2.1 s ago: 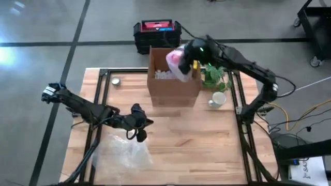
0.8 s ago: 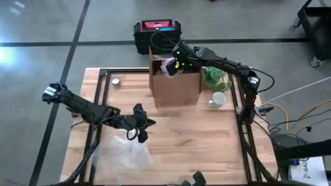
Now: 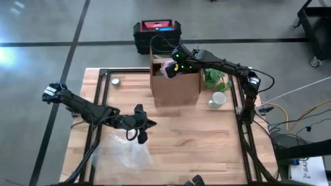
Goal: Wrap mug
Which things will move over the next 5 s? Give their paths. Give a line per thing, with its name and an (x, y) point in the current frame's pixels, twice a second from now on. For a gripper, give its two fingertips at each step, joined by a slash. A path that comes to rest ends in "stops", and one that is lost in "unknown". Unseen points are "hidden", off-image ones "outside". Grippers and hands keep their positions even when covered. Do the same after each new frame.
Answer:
clear bubble wrap sheet: (123, 153) (123, 153) (123, 153) (123, 153) (123, 153) (131, 153) (140, 152) (146, 151) (146, 151) (146, 150) (143, 150)
left gripper: (157, 123)/(156, 125) (157, 123)/(156, 125) (156, 123)/(156, 125) (150, 126)/(149, 128) (139, 133)/(136, 139) (145, 135)/(143, 140) (152, 138)/(150, 141) (152, 141)/(151, 143) (145, 144)/(143, 146) (137, 147)/(136, 149) (138, 147)/(137, 149)
right gripper: (167, 65)/(169, 70) (170, 60)/(175, 70) (174, 52)/(177, 61) (185, 58)/(187, 67) (185, 97)/(187, 108) (182, 114)/(185, 124) (179, 130)/(182, 140) (174, 143)/(178, 152) (168, 149)/(173, 157) (162, 156)/(168, 163) (160, 157)/(164, 162)

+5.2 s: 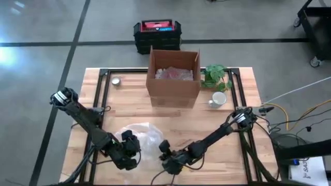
clear bubble wrap sheet: (142, 149) (144, 143) (144, 139) (143, 137) (143, 137) (144, 136) (144, 136) (144, 136) (147, 134) (151, 133) (156, 131)
left gripper: (138, 147)/(137, 149) (143, 148)/(142, 150) (143, 148)/(142, 152) (133, 149)/(132, 156) (127, 156)/(127, 162) (128, 160)/(128, 165) (131, 161)/(131, 166) (130, 160)/(131, 166) (131, 153)/(132, 158) (134, 140)/(134, 143) (137, 130)/(137, 132)
right gripper: (159, 157)/(162, 161) (158, 144)/(160, 146) (158, 134)/(159, 136) (159, 131)/(160, 133) (159, 130)/(160, 131) (159, 129)/(159, 130) (159, 128)/(159, 129) (159, 127)/(159, 128) (161, 126)/(162, 128) (165, 129)/(168, 133) (165, 139)/(170, 147)

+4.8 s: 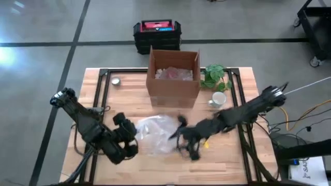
clear bubble wrap sheet: (155, 134) (158, 127) (160, 133) (164, 134) (165, 136) (165, 140) (167, 143) (170, 147) (173, 148) stops
left gripper: (136, 132)/(136, 134) (140, 127)/(140, 129) (129, 122)/(129, 125) (128, 135)/(127, 137) (127, 147)/(127, 149) (129, 146)/(128, 148) (130, 144)/(130, 148) (127, 140)/(130, 148) (131, 138)/(135, 146) (134, 140)/(137, 146) (137, 141)/(139, 147)
right gripper: (169, 139)/(176, 149) (159, 138)/(160, 143) (188, 147)/(190, 149) (198, 137)/(199, 139) (203, 130)/(204, 132) (194, 130)/(195, 132) (188, 135)/(189, 139) (193, 136)/(195, 144) (203, 114)/(206, 122) (211, 97)/(216, 103) (211, 102)/(213, 106)

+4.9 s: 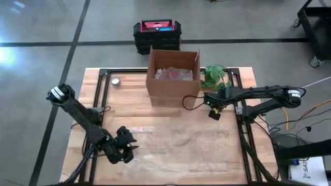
clear bubble wrap sheet: (175, 148) (175, 148) (175, 148) (175, 148) (175, 148) (171, 149) (166, 150) (160, 151) (156, 152) (154, 153) (153, 154)
left gripper: (137, 141)/(139, 147) (137, 141)/(139, 146) (138, 142)/(139, 146) (138, 143)/(139, 146) (138, 143)/(139, 146) (139, 143)/(140, 146) (140, 143)/(141, 146) (140, 143)/(142, 146) (150, 141)/(151, 144) (161, 139)/(161, 142) (167, 141)/(166, 144)
right gripper: (214, 99)/(216, 102) (199, 115)/(202, 118) (184, 131)/(187, 135) (169, 147)/(172, 151) (190, 145)/(195, 152) (195, 145)/(199, 152) (188, 145)/(191, 150) (182, 146)/(183, 148) (174, 144)/(175, 146) (168, 143)/(168, 145) (170, 142)/(170, 145)

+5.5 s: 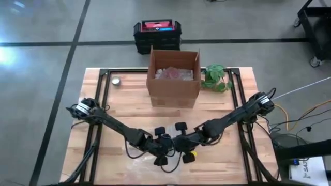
left gripper: (172, 143)/(172, 146) (171, 143)/(170, 147) (167, 140)/(166, 145) (167, 139)/(166, 144) (169, 140)/(168, 143) (171, 140)/(170, 143) (169, 139)/(169, 142) (167, 136)/(166, 141) (170, 139)/(169, 142) stops
right gripper: (171, 141)/(172, 145) (169, 146)/(170, 149) (169, 147)/(170, 149) (169, 146)/(170, 149) (169, 144)/(171, 147) (170, 138)/(171, 143) (167, 142)/(168, 145) (166, 142)/(167, 145) (167, 143)/(168, 146) (167, 147)/(168, 150) (167, 147)/(169, 149)

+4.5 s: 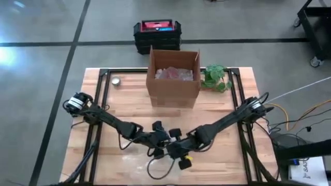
right gripper: (167, 147)/(168, 150) (167, 147)/(169, 149) (167, 146)/(169, 149) (165, 145)/(167, 148) (173, 135)/(174, 139) (168, 143)/(169, 146) (168, 143)/(169, 146) (168, 139)/(169, 142) (168, 142)/(169, 145) stops

